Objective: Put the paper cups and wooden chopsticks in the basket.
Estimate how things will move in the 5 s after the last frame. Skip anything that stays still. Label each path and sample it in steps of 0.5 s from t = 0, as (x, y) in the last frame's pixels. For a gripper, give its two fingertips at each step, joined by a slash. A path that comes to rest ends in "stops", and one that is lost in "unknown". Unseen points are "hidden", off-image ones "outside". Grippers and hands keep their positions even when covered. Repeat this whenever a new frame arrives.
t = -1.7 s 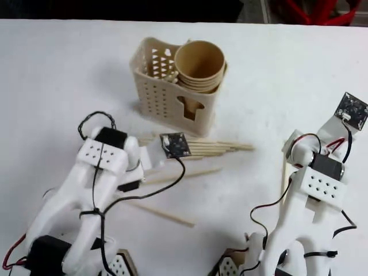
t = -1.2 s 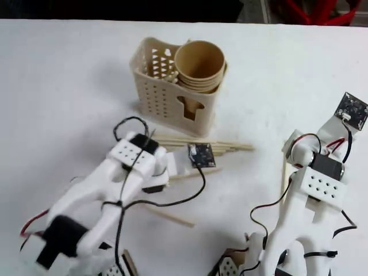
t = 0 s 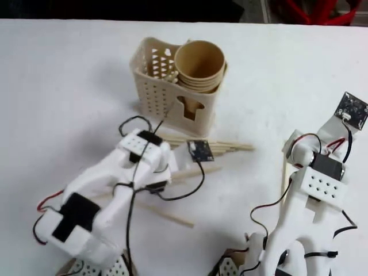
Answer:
wooden chopstick: (169, 178) (171, 172) (175, 149) (162, 79) (157, 30) (156, 38) (156, 57) (156, 60) stops
left gripper: (156, 178)/(157, 182) (154, 172)/(155, 177) (150, 152)/(152, 157) (145, 82)/(149, 86) (153, 24)/(159, 26) (151, 25)/(158, 26) (143, 28)/(158, 28) (115, 39)/(136, 41) (59, 90)/(81, 89) (46, 143)/(65, 140) (46, 165)/(63, 160)
right gripper: (296, 152)/(305, 156) (296, 152)/(305, 156) (296, 152)/(305, 156) (296, 152)/(305, 156) (296, 152)/(305, 156) (296, 152)/(305, 156) (296, 152)/(305, 156) (296, 152)/(305, 156) (296, 152)/(305, 156) (298, 140)/(308, 143) (247, 141)/(256, 136)

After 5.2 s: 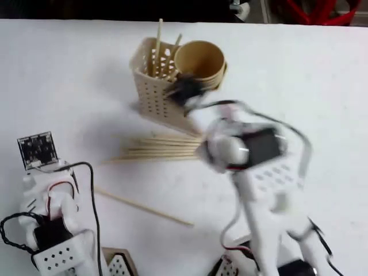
wooden chopstick: (177, 147) (177, 147) (177, 147) (176, 150) (175, 154) (175, 154) (175, 154) (175, 151) (155, 128) hidden (118, 48)
wooden chopstick: (166, 140) (166, 140) (166, 140) (167, 145) (168, 147) (168, 147) (169, 150) (169, 148) (151, 126) hidden (113, 42)
wooden chopstick: (184, 148) (184, 148) (184, 148) (183, 155) (182, 163) (182, 163) (182, 163) (183, 165) (186, 170) (183, 179) (183, 179)
wooden chopstick: (172, 155) (172, 155) (172, 155) (171, 160) (171, 166) stops
wooden chopstick: (151, 159) (151, 159) (151, 159) (151, 163) (151, 168) stops
wooden chopstick: (174, 151) (174, 151) (174, 151) (173, 156) (172, 162) stops
right gripper: (212, 145)/(220, 136) (160, 161)/(163, 147) (156, 153)/(158, 140) (157, 152)/(159, 142) (157, 154)/(159, 142) (157, 153)/(159, 143) (156, 153)/(158, 146) (154, 148)/(156, 143) (143, 121)/(146, 116) (127, 83)/(131, 78) (107, 38)/(113, 34)

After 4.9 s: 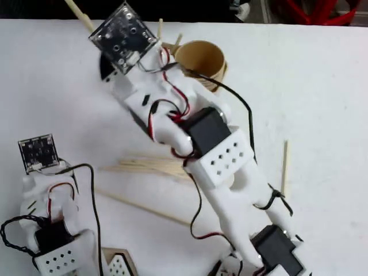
wooden chopstick: (283, 191) (283, 191) (283, 191) (283, 191) (283, 191) (283, 191) (283, 191) (283, 191) (286, 182) (281, 151) (223, 88)
wooden chopstick: (113, 54) (137, 26) (145, 42) (153, 59) (156, 66) stops
wooden chopstick: (108, 47) (134, 22) (146, 40) (158, 58) (163, 66) stops
right gripper: (102, 45)/(108, 40) (126, 10)/(133, 7) (151, 20)/(164, 17) (175, 31)/(195, 28) (228, 68)/(248, 66) (274, 115)/(291, 116) (279, 144)/(294, 147) (281, 155)/(291, 158) (287, 148)/(292, 149) (283, 116)/(288, 117) (226, 57)/(232, 57)

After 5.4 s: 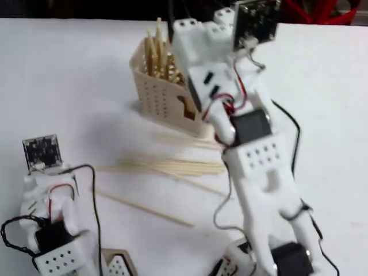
wooden chopstick: (143, 206) (143, 206) (143, 206) (143, 206) (143, 206) (143, 206) (143, 206) (143, 206) (141, 207) (148, 162) (158, 106)
wooden chopstick: (177, 32) hidden hidden hidden (167, 69) stops
left gripper: (48, 165)/(61, 161) (48, 165)/(61, 161) (48, 165)/(61, 161) (48, 165)/(61, 161) (59, 161)/(75, 162) (91, 158)/(105, 170) (120, 172)/(126, 189) (141, 194)/(141, 213) (142, 204)/(142, 211) (148, 161)/(149, 166) (155, 106)/(158, 110)
right gripper: (175, 5)/(182, 3) (170, 11)/(186, 8) (179, 25)/(201, 28) (222, 93)/(238, 94) (253, 145)/(264, 146) (266, 162)/(274, 166) (276, 163)/(283, 167) stops

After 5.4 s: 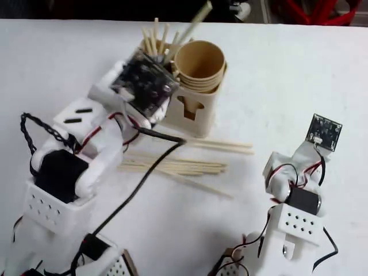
wooden chopstick: (166, 61) (162, 41) hidden hidden hidden (159, 64) stops
wooden chopstick: (183, 179) (183, 179) (183, 179) (183, 179) (183, 179) (183, 178) (184, 177) (184, 175) (184, 168) (183, 160) (178, 136)
wooden chopstick: (171, 167) (171, 167) (171, 167) (171, 167) (171, 167) (171, 167) (171, 167) (170, 166) (169, 162) (167, 158) (156, 133)
wooden chopstick: (151, 171) (151, 171) (151, 171) (151, 171) (151, 171) (151, 171) (151, 171) (150, 170) (148, 168) (147, 166) (145, 166)
wooden chopstick: (172, 164) (172, 164) (172, 164) (172, 164) (172, 164) (172, 165) (172, 166) (171, 165) (169, 161) (167, 157) (155, 135)
left gripper: (161, 61)/(166, 65) (161, 31)/(167, 33) (157, 24)/(170, 27) (149, 49)/(164, 56) (152, 100)/(161, 115) (160, 143)/(163, 160) (163, 154)/(165, 168) (165, 162)/(166, 172) (164, 158)/(165, 166) (162, 154)/(163, 160) (152, 133)/(154, 139)

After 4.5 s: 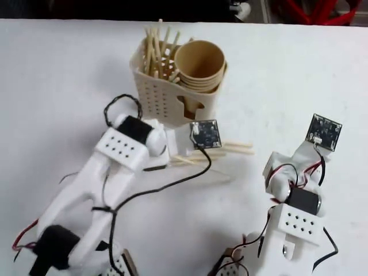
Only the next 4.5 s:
wooden chopstick: (183, 160) (178, 136) (182, 96) (179, 94) (175, 92) (173, 177) (147, 209) (143, 209) stops
wooden chopstick: (167, 158) (156, 133) (154, 100) (142, 104) (130, 108) (112, 71) (120, 43) (149, 32) (148, 59) (147, 61)
wooden chopstick: (167, 157) (155, 135) (148, 106) (156, 147) (163, 187) (163, 187) (160, 196) stops
left gripper: (162, 154)/(163, 160) (152, 133)/(154, 139) (145, 103)/(149, 107) (134, 105)/(139, 110) (123, 108)/(129, 112) (106, 77)/(113, 79) (117, 46)/(126, 46) (145, 12)/(153, 13) (148, 18)/(162, 21) (102, 32)/(121, 35)

